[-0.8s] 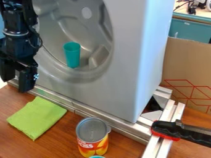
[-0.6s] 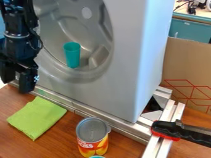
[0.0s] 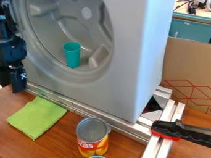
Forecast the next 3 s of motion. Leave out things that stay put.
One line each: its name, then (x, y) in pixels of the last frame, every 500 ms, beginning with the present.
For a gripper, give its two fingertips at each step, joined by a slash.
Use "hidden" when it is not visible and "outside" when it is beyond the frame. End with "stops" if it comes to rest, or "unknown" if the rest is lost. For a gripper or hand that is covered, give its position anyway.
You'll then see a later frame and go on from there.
green folded cloth: (36, 117) (36, 117) (36, 117) (36, 117) (25, 125) (12, 134) (6, 138)
black robot gripper: (3, 85)/(18, 92) (19, 103)/(32, 113) (27, 105)/(40, 114) (29, 109)/(41, 119) (15, 120)/(28, 130) (1, 131)/(11, 140) (0, 135)/(3, 144)

